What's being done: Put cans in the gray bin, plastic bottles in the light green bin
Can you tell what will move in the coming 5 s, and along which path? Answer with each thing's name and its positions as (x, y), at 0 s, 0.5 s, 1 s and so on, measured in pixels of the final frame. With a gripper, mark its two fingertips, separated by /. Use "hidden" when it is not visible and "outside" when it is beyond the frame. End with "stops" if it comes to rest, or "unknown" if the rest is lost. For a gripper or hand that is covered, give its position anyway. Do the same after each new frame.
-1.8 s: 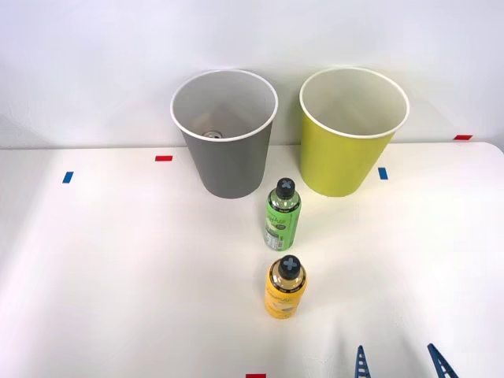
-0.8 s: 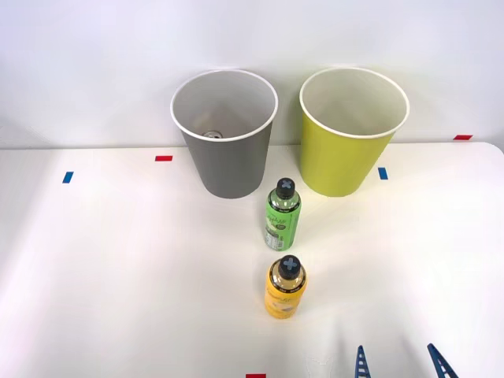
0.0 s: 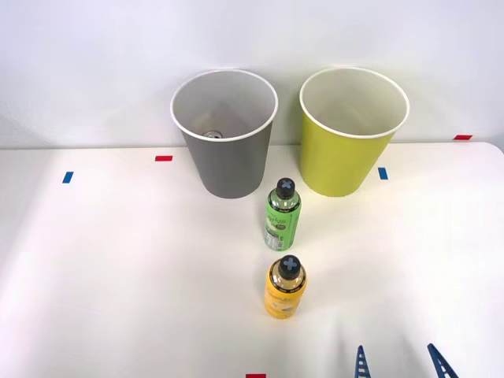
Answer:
robot's right gripper: (364, 350)/(429, 349) (364, 350)/(429, 349) (369, 350)/(431, 344) (372, 352)/(421, 338) (334, 351)/(374, 319) (295, 340)/(334, 298) (277, 327)/(318, 284) (262, 303)/(306, 266) (260, 297)/(305, 262) (261, 295)/(305, 259) (273, 286)/(294, 269)

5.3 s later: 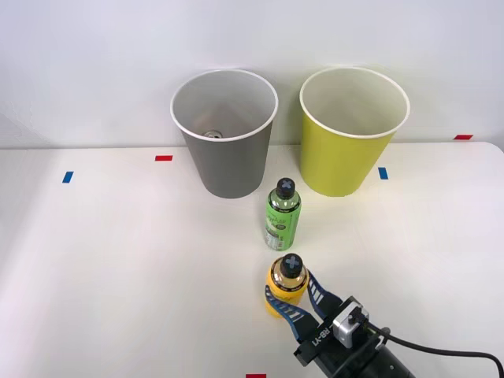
yellow plastic bottle: (286, 287) (294, 287) (313, 265) (326, 180) (337, 102) (343, 69) (350, 36) (347, 54) (340, 91) (334, 129) (333, 132)
robot's right gripper: (277, 279)/(283, 275) (290, 277)/(293, 274) (306, 251)/(310, 249) (311, 161)/(316, 159) (330, 80)/(334, 79) (334, 27)/(338, 27) (348, 12)/(352, 11) (341, 15)/(364, 14) (321, 15)/(373, 13) (324, 14)/(374, 19) (366, 89)/(410, 99)

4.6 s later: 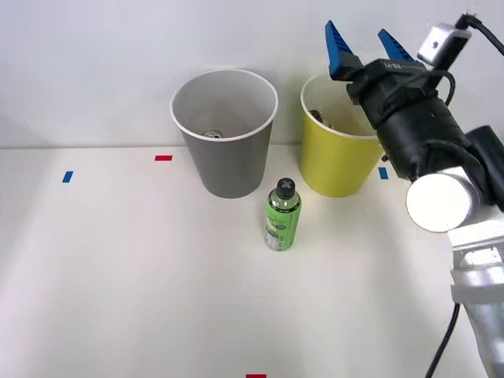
robot's right gripper: (331, 23)/(379, 30) (375, 108)/(419, 119) (385, 192)/(431, 202) (385, 223)/(439, 230) (382, 253)/(440, 254) (379, 277)/(436, 279) (369, 292)/(416, 300) (356, 315)/(401, 320) (353, 323)/(399, 326) (346, 321)/(395, 317) (355, 336)/(413, 332)

